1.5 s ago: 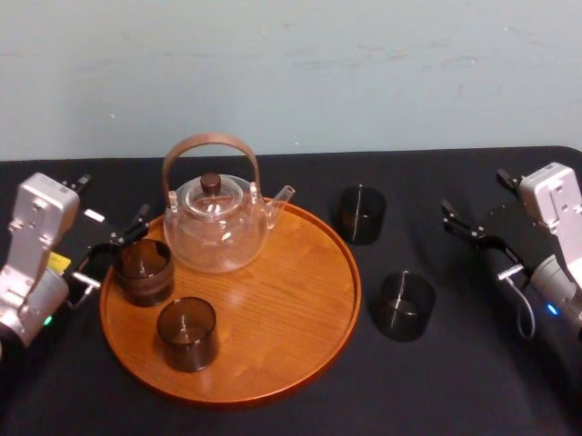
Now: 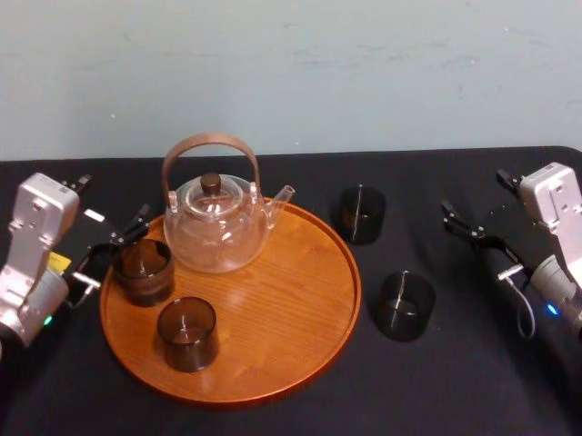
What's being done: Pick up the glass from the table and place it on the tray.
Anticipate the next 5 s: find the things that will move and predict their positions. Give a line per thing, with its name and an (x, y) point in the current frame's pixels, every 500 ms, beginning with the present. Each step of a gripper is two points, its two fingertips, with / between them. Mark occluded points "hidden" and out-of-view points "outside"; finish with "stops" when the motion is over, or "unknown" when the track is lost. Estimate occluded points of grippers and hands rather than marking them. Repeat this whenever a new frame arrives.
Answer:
robot's right gripper: (448, 200)/(499, 173) (448, 200)/(499, 173) (451, 208)/(502, 180) (462, 240)/(512, 211) (464, 272)/(513, 241) (445, 304)/(490, 269) (430, 320)/(472, 284) (420, 321)/(461, 286) (407, 319)/(447, 285) (392, 315)/(430, 280) (386, 308)/(424, 274)

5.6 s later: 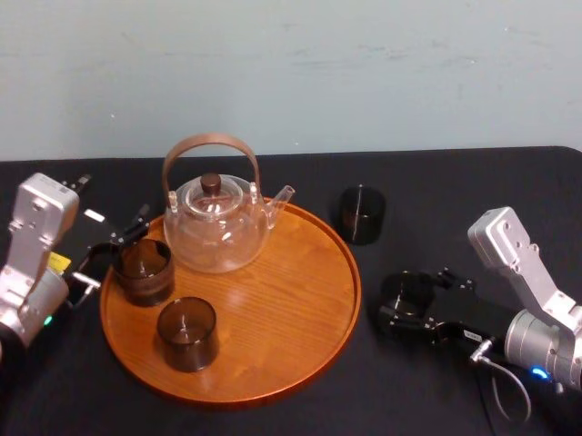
dark tinted glass: (405, 306) (405, 306) (407, 304) (405, 266) (360, 246) (310, 265) (289, 295) (282, 316) (281, 326) (283, 330) (284, 333)
robot's right gripper: (384, 308)/(422, 274) (386, 306)/(420, 275) (388, 304)/(423, 274) (390, 264)/(425, 232) (337, 248)/(369, 209) (288, 273)/(316, 230) (271, 305)/(295, 259) (265, 327)/(287, 281) (264, 336)/(286, 290) (267, 338)/(289, 293) (267, 342)/(289, 296)

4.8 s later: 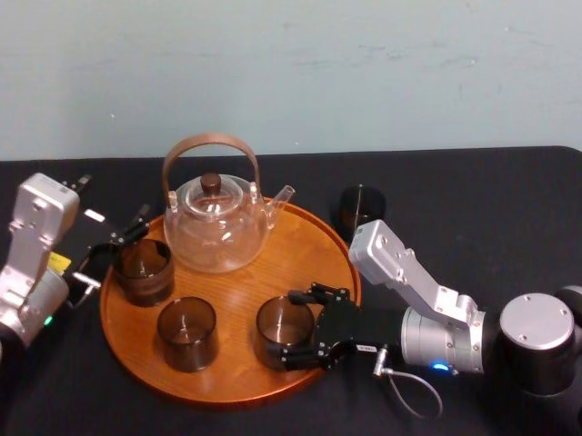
robot's right gripper: (267, 342)/(289, 297) (266, 343)/(290, 293) (267, 343)/(291, 293) (276, 349)/(298, 297) (320, 343)/(343, 290) (376, 294)/(409, 252) (395, 258)/(436, 227) (386, 238)/(427, 212) (377, 218)/(419, 195) (374, 210)/(416, 187) (366, 202)/(407, 179)

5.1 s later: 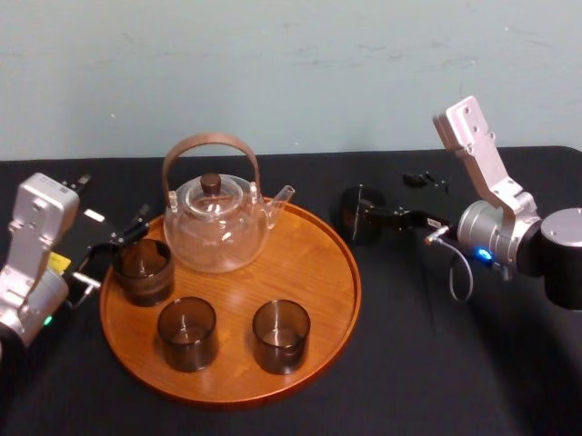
robot's right gripper: (364, 201)/(405, 177) (353, 200)/(393, 176) (346, 200)/(385, 177) (344, 203)/(384, 180) (345, 206)/(385, 183) (345, 206)/(385, 183) (345, 206)/(385, 184) (346, 209)/(385, 188) (346, 208)/(385, 186) (343, 208)/(382, 188) (342, 212)/(381, 192)

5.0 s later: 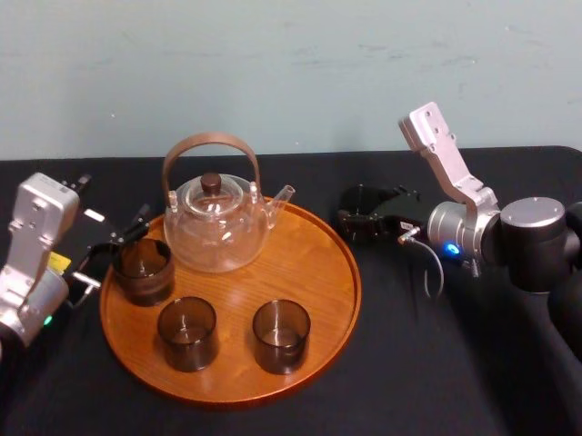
dark tinted glass: (362, 214) (361, 214) (361, 214) (363, 212) (367, 201) (354, 201) (319, 236) (307, 243) (307, 251) (307, 256) (307, 258)
robot's right gripper: (342, 212)/(381, 192) (345, 211)/(379, 193) (345, 211)/(379, 193) (345, 210)/(379, 192) (355, 194)/(390, 175) (339, 202)/(373, 176) (305, 241)/(335, 207) (292, 247)/(321, 214) (292, 256)/(320, 225) (294, 260)/(322, 229) (293, 262)/(325, 227)

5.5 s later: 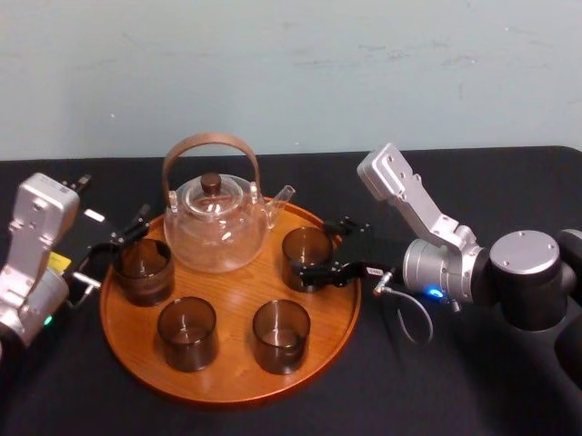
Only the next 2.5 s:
robot's right gripper: (293, 262)/(324, 227) (303, 266)/(334, 230) (335, 271)/(367, 233) (378, 231)/(421, 199) (398, 212)/(447, 190) (401, 216)/(450, 196)

